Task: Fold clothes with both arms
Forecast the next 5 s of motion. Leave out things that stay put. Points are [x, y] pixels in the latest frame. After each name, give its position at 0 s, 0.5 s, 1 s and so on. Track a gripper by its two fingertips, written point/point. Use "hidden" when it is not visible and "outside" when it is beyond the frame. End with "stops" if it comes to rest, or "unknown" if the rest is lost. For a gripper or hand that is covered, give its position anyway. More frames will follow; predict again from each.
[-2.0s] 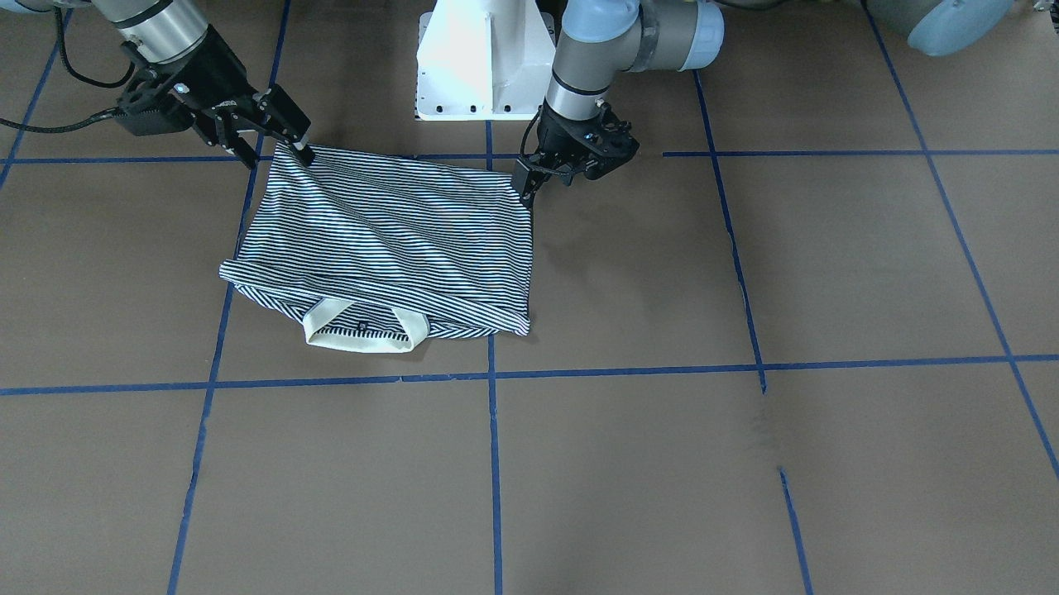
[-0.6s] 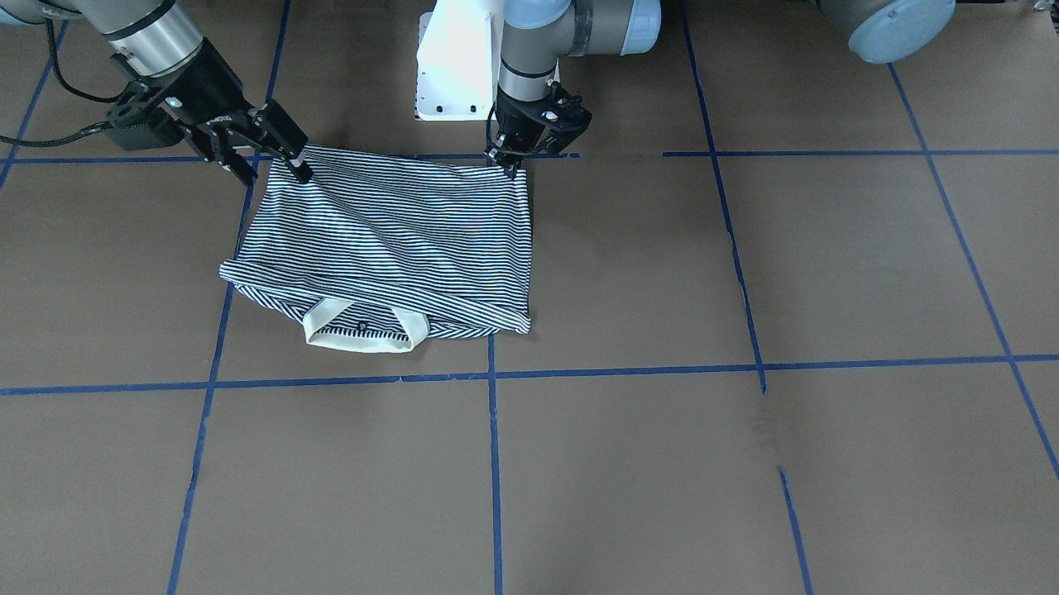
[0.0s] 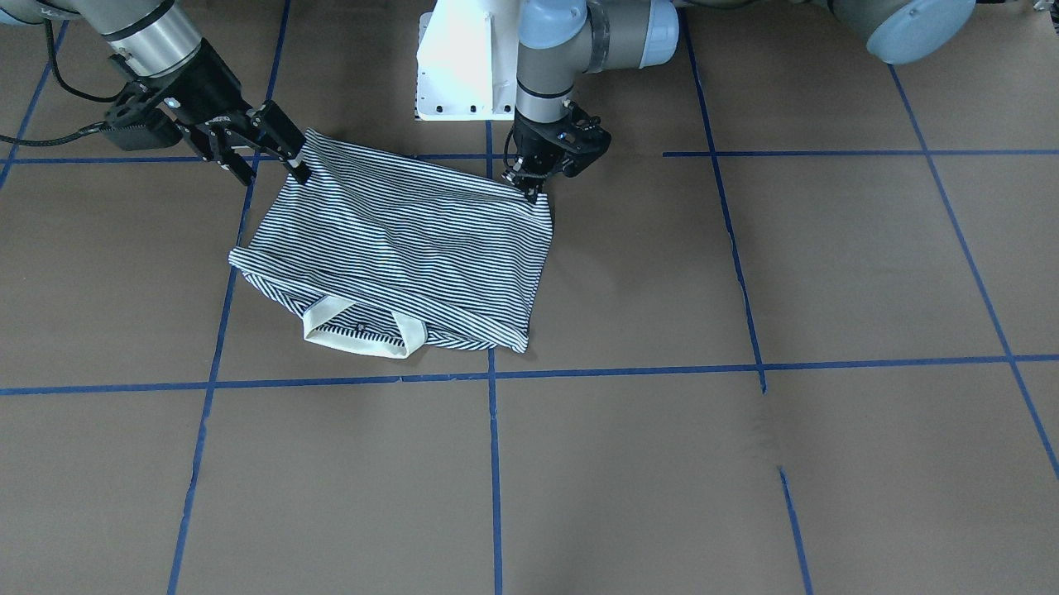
striped shirt with white collar: [400, 246] [449, 288] [498, 330] stops
robot's left gripper: [533, 201]/[532, 202] [600, 316]/[599, 317] [597, 424]/[592, 427] [638, 453]/[590, 467] [669, 402]/[606, 411] [695, 323]/[629, 327] [693, 315]/[627, 319] stops
robot's right gripper: [306, 181]/[256, 183] [306, 181]/[255, 183] [308, 183]/[257, 185] [320, 192]/[269, 193] [383, 219]/[324, 218] [453, 223]/[394, 220] [458, 211]/[404, 206] [445, 211]/[391, 206] [427, 220]/[372, 215] [376, 235]/[318, 229] [422, 220]/[364, 219]

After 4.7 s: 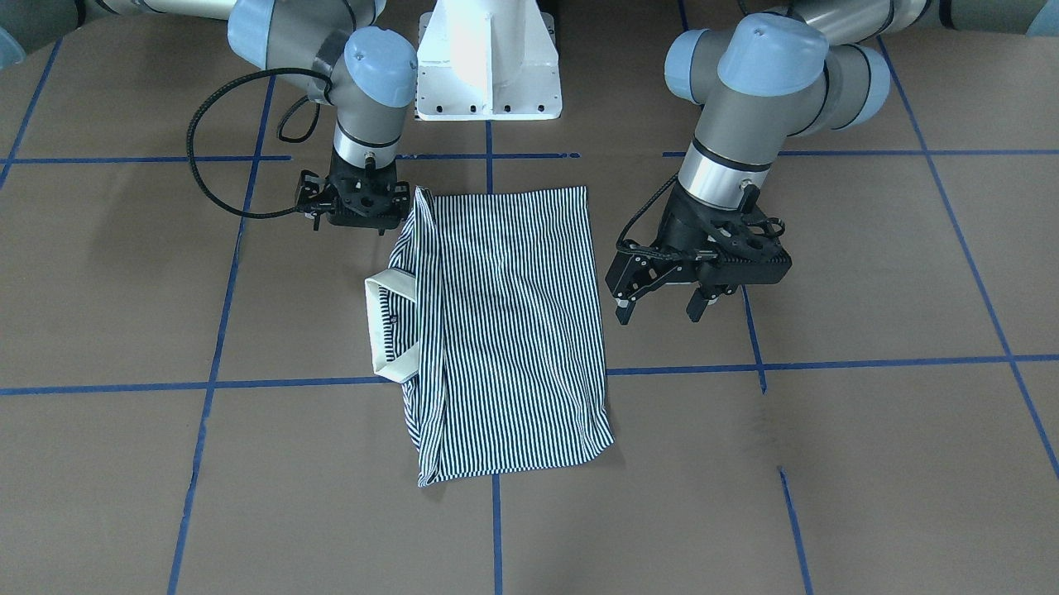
robot's right gripper: [380, 231]/[321, 227] [441, 208]/[386, 209] [439, 203]/[386, 203] [425, 210]/[373, 210] [399, 219]/[345, 217] [383, 214]/[326, 213] [442, 260]/[386, 263] [442, 275]/[386, 278] [421, 280]/[365, 283] [364, 298]/[305, 302] [364, 307]/[299, 314]

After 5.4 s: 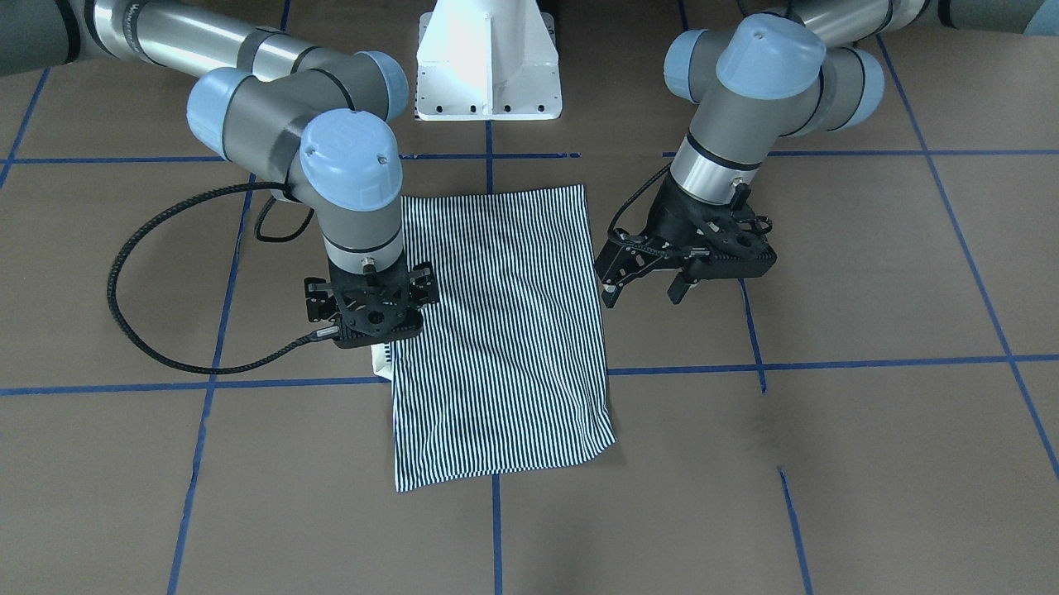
robot's left gripper: [670, 302]/[608, 304] [631, 231]/[587, 251] [581, 175]/[548, 203] [579, 168]/[548, 196] [590, 176]/[559, 205] [590, 180]/[563, 207] [585, 187]/[568, 204] [577, 194]/[572, 198] [572, 190]/[572, 190] [577, 196]/[576, 196] [580, 201]/[579, 201]
robot's right gripper: [410, 316]/[343, 327] [388, 262]/[320, 272] [383, 255]/[315, 262] [382, 255]/[313, 263] [381, 257]/[313, 264] [380, 257]/[312, 265] [378, 259]/[309, 266] [375, 261]/[306, 268] [381, 254]/[314, 256] [430, 219]/[373, 206] [450, 220]/[406, 197]

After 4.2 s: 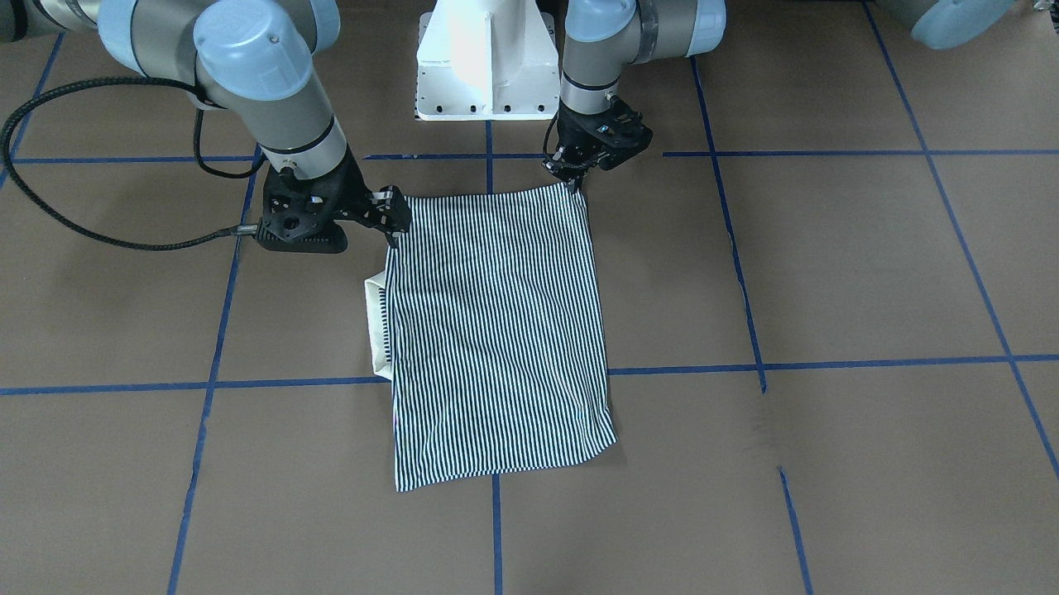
robot's right gripper: [394, 242]/[329, 239] [441, 216]/[388, 201] [448, 224]/[407, 198] [442, 231]/[406, 200] [439, 228]/[405, 195] [439, 226]/[404, 194] [436, 229]/[403, 197] [433, 225]/[409, 203] [431, 220]/[419, 209] [433, 214]/[430, 211] [433, 209]/[430, 206]

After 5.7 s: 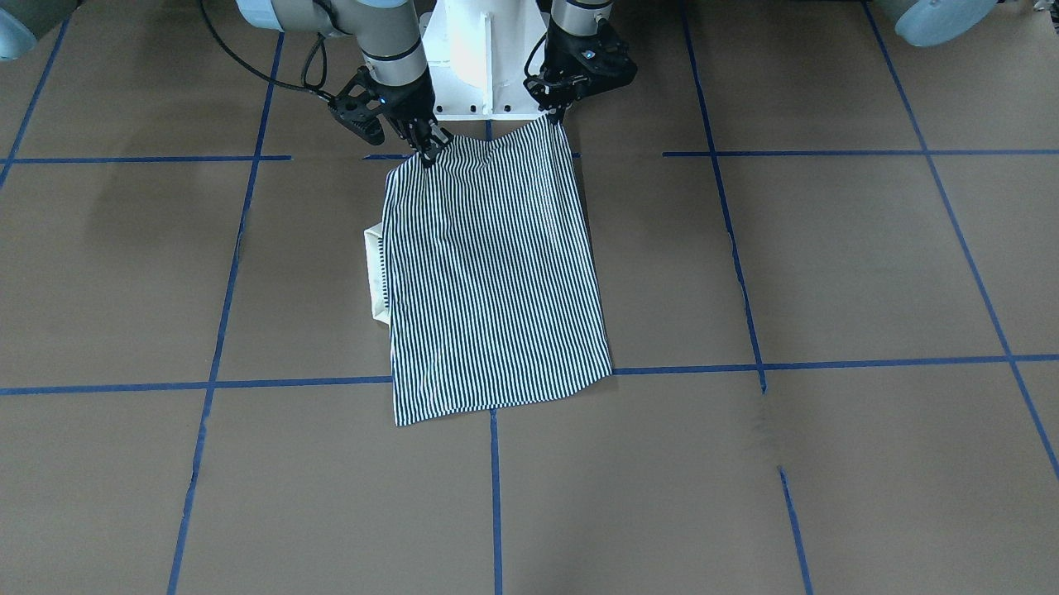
striped shirt with white collar: [490, 276] [492, 295] [494, 314] [496, 331] stops
robot's left gripper: [555, 123]/[554, 123] [566, 138]/[565, 139] [590, 201]/[589, 202] [599, 258]/[598, 258] [617, 309]/[616, 310] [715, 428]/[689, 445] [716, 407]/[663, 435] [718, 390]/[663, 414] [722, 388]/[667, 411] [722, 377]/[666, 398] [721, 373]/[666, 393]
robot's right gripper: [430, 165]/[427, 163] [427, 188]/[424, 187] [446, 271]/[443, 270] [448, 327]/[444, 325] [450, 356]/[444, 352] [445, 433]/[402, 402] [453, 420]/[397, 392] [475, 351]/[414, 342] [480, 334]/[421, 335] [446, 364]/[386, 369] [393, 417]/[328, 424]

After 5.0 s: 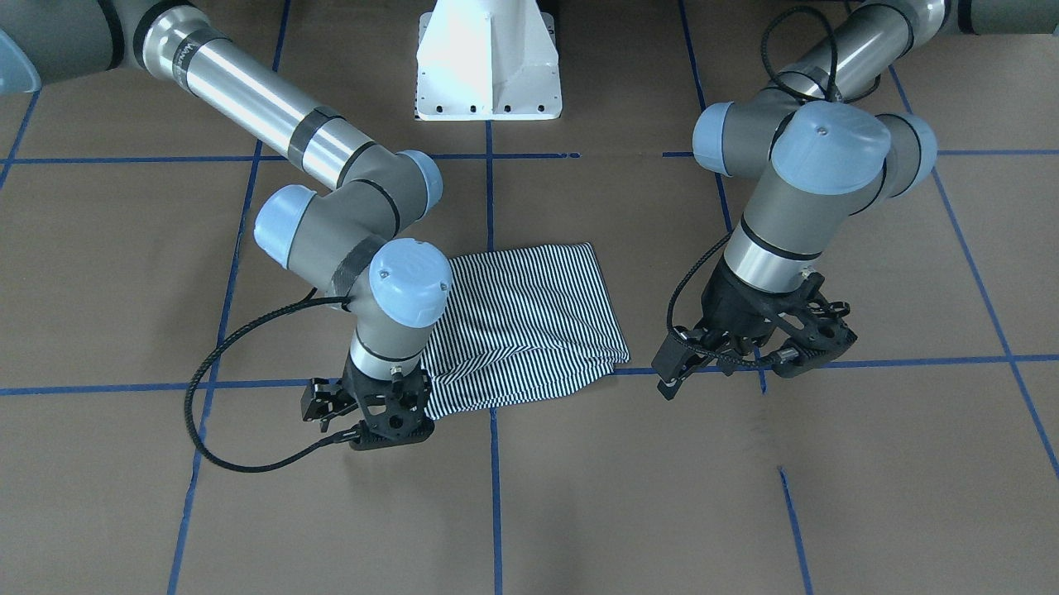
robot's left gripper: [721, 373]/[665, 393] [752, 340]/[693, 351] [938, 304]/[858, 304] outside outside outside outside stops
robot's right gripper: [392, 418]/[327, 426] [312, 433]/[234, 449] [54, 392]/outside outside outside outside outside outside outside outside outside

